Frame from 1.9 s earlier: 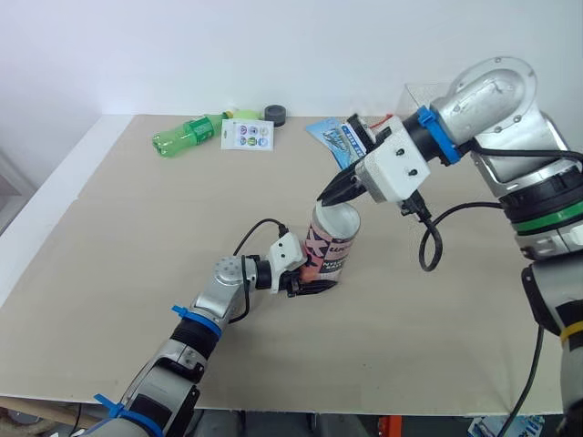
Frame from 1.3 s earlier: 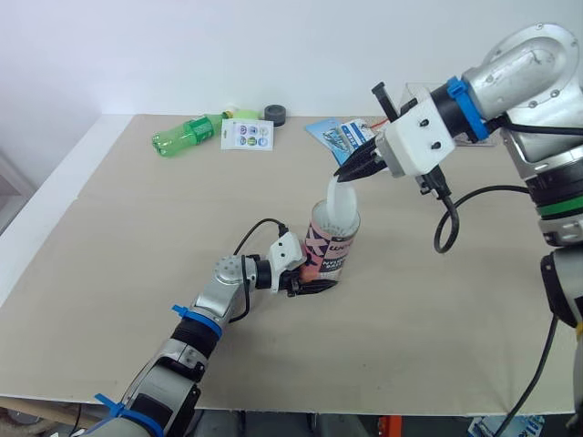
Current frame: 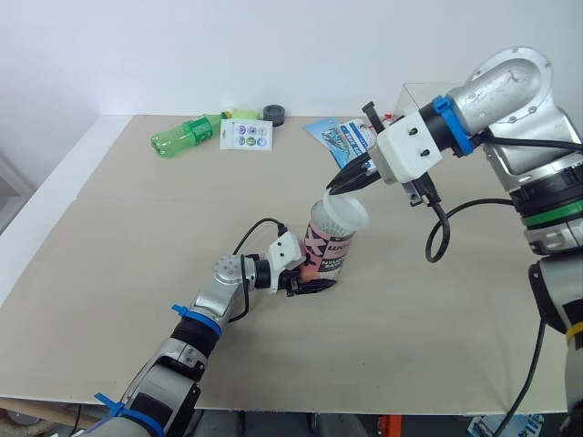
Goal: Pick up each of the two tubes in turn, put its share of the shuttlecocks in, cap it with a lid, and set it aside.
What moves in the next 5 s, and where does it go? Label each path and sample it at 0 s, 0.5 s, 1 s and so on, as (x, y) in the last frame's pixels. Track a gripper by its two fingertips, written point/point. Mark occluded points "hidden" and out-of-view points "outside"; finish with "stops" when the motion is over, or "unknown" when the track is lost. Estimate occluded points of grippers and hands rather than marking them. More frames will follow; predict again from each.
white round lid: (346, 210) (340, 215) (337, 218) (338, 217) (339, 217) (338, 216) (333, 215) (331, 214) (330, 213) (328, 214) (327, 217)
right gripper: (326, 188)/(330, 193) (319, 195)/(323, 200) (317, 197)/(321, 202) (321, 193)/(325, 198) (322, 196)/(327, 200) (319, 191)/(337, 212) (320, 179)/(331, 204) (318, 181)/(323, 200) (314, 200)/(316, 206) (315, 210)/(318, 217) (316, 211)/(321, 221)

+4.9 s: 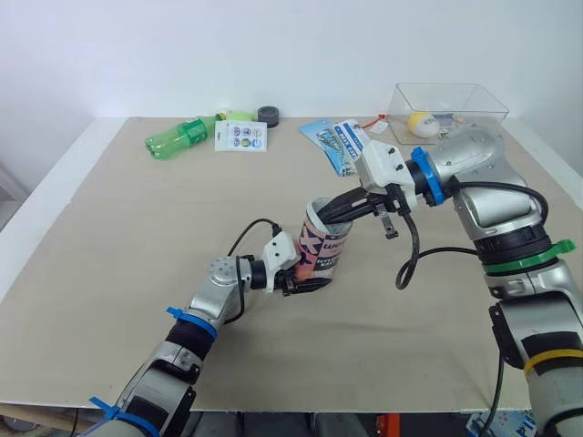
white round lid: (327, 217) (325, 217) (323, 217) (319, 211) (317, 208) (321, 209) (321, 212) stops
right gripper: (317, 214)/(322, 222) (311, 200)/(318, 218) (305, 186)/(313, 215) (308, 186)/(310, 198) (313, 180)/(313, 188) (314, 181)/(315, 188) (314, 186)/(315, 193) (315, 191)/(316, 198) stops

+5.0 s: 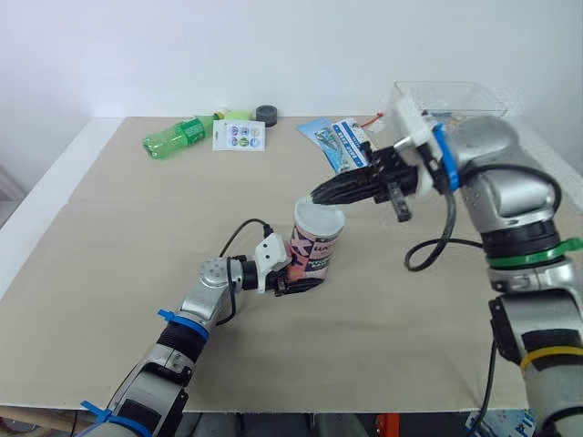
pink shuttlecock tube: (313, 245) (313, 245) (311, 245) (306, 244) (303, 244) (301, 246) (299, 247) (300, 249) (312, 251) (313, 247) (310, 244)
white round lid: (320, 216) (319, 216) (316, 216) (311, 216) (307, 216) (304, 217) (302, 218) (305, 223) (322, 227) (322, 225) (317, 221)
left gripper: (324, 280)/(314, 249) (324, 280)/(314, 249) (323, 280)/(312, 249) (320, 279)/(308, 249) (317, 279)/(305, 249) (315, 279)/(303, 250) (312, 280)/(301, 250) (313, 284)/(302, 253) (321, 285)/(309, 250) (320, 286)/(308, 246) (294, 296)/(283, 255)
right gripper: (311, 193)/(312, 200) (309, 207)/(311, 214) (306, 216)/(308, 222) (300, 216)/(303, 221) (295, 216)/(298, 222) (290, 217)/(293, 222) (284, 218)/(288, 223) (288, 224)/(291, 229) (301, 195)/(307, 215) (342, 189)/(345, 218) (341, 230)/(339, 264)

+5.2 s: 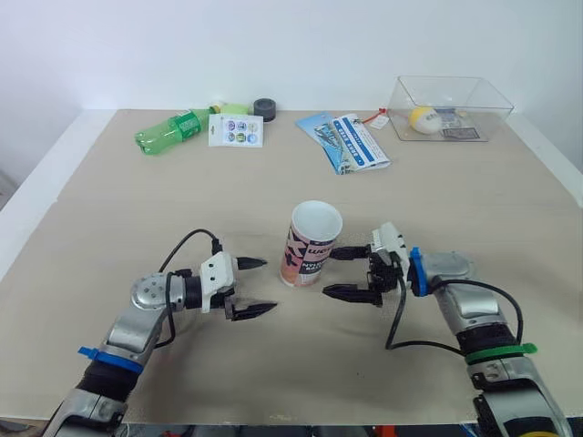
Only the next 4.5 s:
pink shuttlecock tube: (310, 244) (293, 247) (294, 248) (291, 251) (289, 250) (392, 236) (496, 222) (529, 224) (510, 225) (508, 234)
white round lid: (317, 220) (293, 225) (295, 225) (292, 229) (290, 226) (404, 210) (518, 194) (555, 198) (535, 199) (538, 209)
left gripper: (278, 303)/(268, 262) (274, 310)/(263, 268) (273, 314)/(261, 271) (281, 309)/(266, 268) (282, 303)/(265, 263) (293, 306)/(278, 263) (303, 308)/(292, 262) (310, 307)/(301, 261) (312, 306)/(302, 260) (307, 304)/(297, 260)
right gripper: (325, 254)/(322, 290) (305, 257)/(304, 293) (297, 255)/(292, 292) (287, 257)/(279, 293) (275, 259)/(266, 291) (375, 244)/(357, 264) (476, 228)/(448, 237) (506, 229)/(476, 235) (485, 231)/(453, 238) (487, 258)/(453, 265)

